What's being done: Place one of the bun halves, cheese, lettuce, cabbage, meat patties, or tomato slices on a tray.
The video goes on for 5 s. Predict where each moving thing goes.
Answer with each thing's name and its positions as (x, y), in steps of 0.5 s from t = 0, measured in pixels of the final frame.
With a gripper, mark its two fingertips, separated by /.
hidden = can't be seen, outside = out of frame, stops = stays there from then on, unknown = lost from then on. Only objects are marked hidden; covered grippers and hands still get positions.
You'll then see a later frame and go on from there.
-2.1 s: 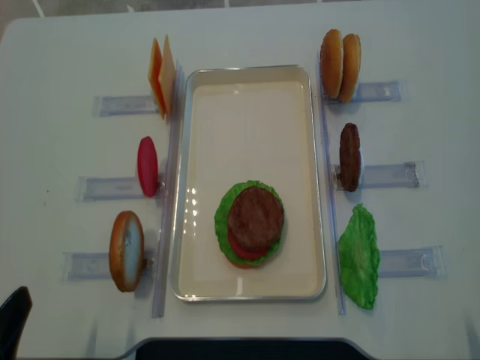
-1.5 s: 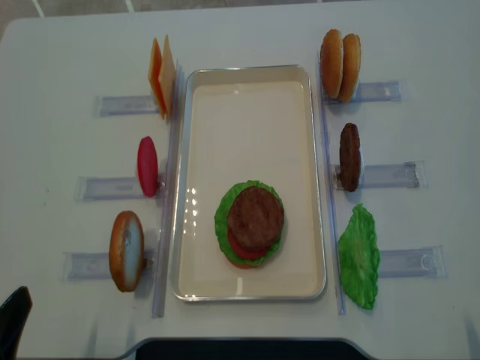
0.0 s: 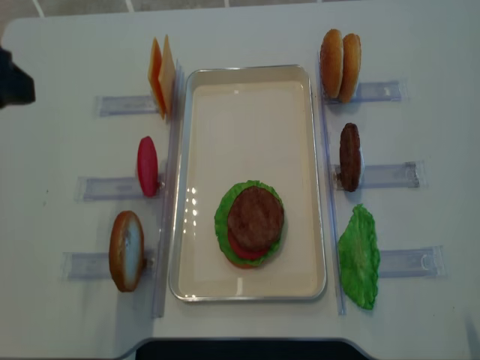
black gripper: (1, 107)/(34, 101) (30, 63)/(68, 55) (53, 37)/(88, 31) (67, 31)/(99, 26) (93, 39)/(125, 37) (128, 49)/(160, 50) (145, 54)/(177, 55) (152, 54)/(184, 56) (153, 62)/(184, 64) (154, 69)/(185, 73) (156, 74)/(182, 79)

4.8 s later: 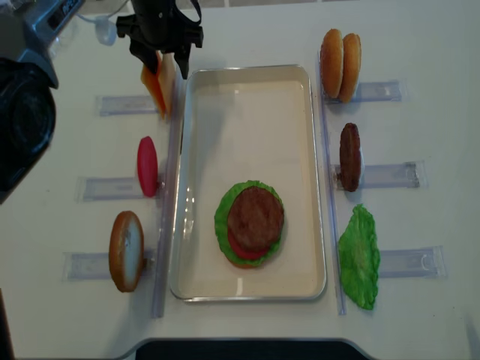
orange cheese slice: (167, 76) (166, 76) (166, 76) (166, 73) (166, 70) (177, 86) (200, 126) (222, 166) (242, 193) (253, 198) (258, 201)
black gripper: (155, 74)/(185, 79) (159, 75)/(176, 79) (161, 74)/(169, 78) (160, 69)/(168, 73) (159, 65)/(167, 68) (168, 81)/(177, 84) (192, 124)/(200, 126) (215, 166)/(223, 168) (234, 195)/(242, 196) (245, 200)/(253, 200) (250, 202)/(258, 204)

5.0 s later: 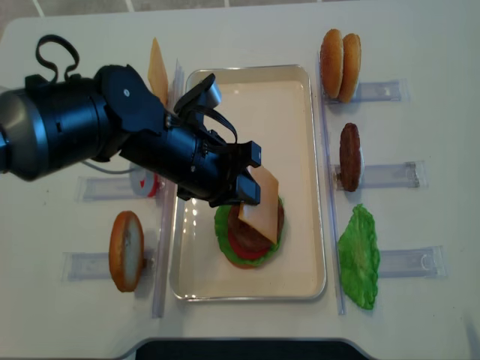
orange cheese slice: (259, 202) (260, 204) (257, 211) (255, 212) (253, 213) (252, 215) stops
black gripper: (251, 202)/(258, 204) (252, 206)/(259, 207) (247, 211)/(255, 213) (244, 212)/(252, 214) (239, 214)/(252, 214) (227, 217)/(254, 213) (213, 220)/(249, 214) (185, 218)/(226, 216) (164, 195)/(208, 200) (145, 167)/(191, 178) (114, 141)/(160, 151)

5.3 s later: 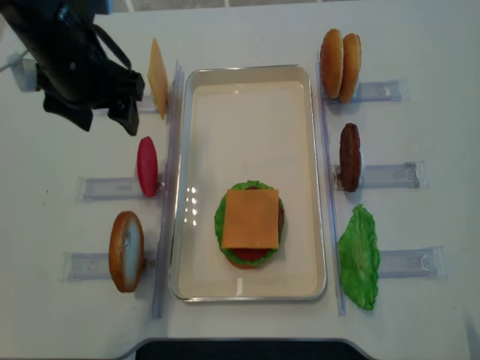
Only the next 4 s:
black gripper: (87, 130)/(134, 135) (39, 125)/(85, 128) (31, 155)/(76, 154) (29, 207)/(63, 203) (22, 260)/(44, 245) (16, 288)/(30, 271) (22, 288)/(28, 288) (24, 292)/(30, 292) (31, 293)/(36, 293)

